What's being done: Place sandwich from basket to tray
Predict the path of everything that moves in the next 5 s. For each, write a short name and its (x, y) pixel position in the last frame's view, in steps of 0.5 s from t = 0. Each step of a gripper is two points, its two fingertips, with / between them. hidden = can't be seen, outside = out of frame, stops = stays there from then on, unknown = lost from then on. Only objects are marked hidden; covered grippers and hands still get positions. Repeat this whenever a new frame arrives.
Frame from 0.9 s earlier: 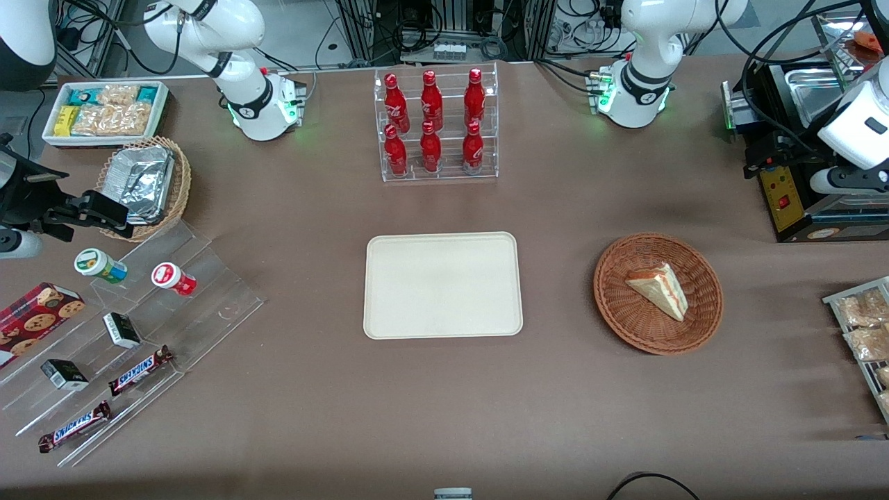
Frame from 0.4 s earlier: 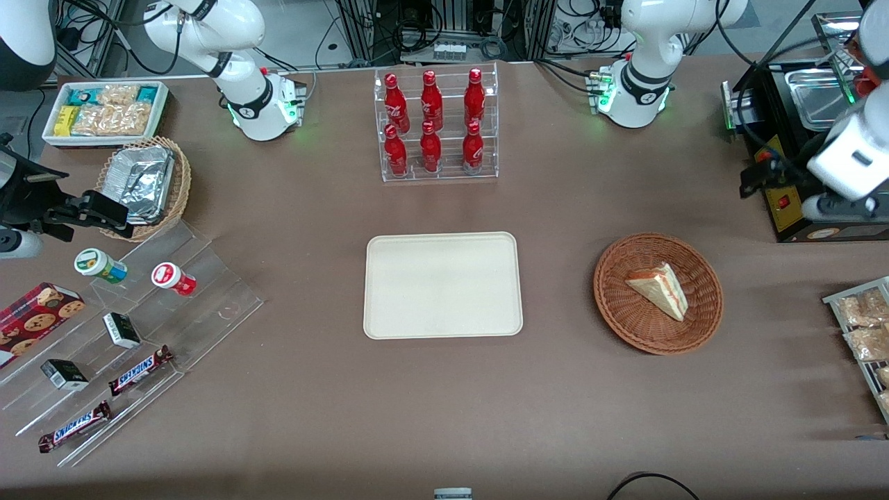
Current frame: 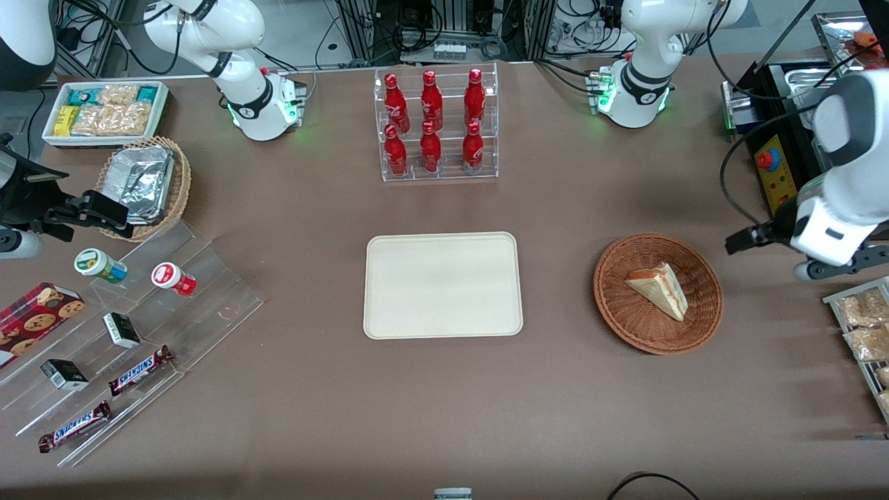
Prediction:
triangular sandwich: (660, 290) (660, 290) (660, 290) (660, 291) (661, 293) (651, 280) (575, 268) (471, 277) (443, 285) (442, 293) (442, 294)
gripper: (732, 248)/(777, 236) (692, 276)/(716, 248) (672, 282)/(690, 253) (652, 289)/(669, 261) (653, 286)/(661, 273) (663, 263)/(668, 258) (565, 243)/(571, 241) (464, 246)/(470, 246) (440, 259)/(445, 258) (438, 271)/(443, 270) (424, 278)/(452, 273)

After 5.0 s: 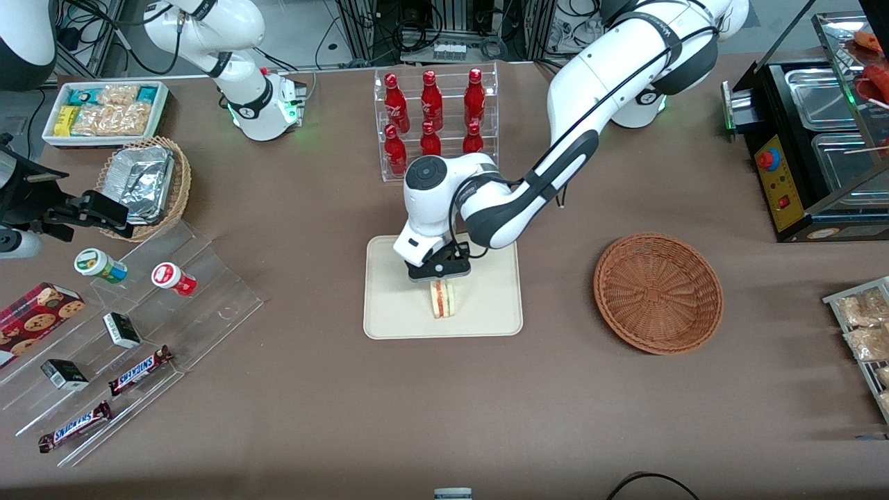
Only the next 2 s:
gripper: (425, 277)/(451, 273) (432, 270)/(472, 257) (496, 260)/(539, 240) (616, 243)/(666, 226) (691, 219)/(744, 210)

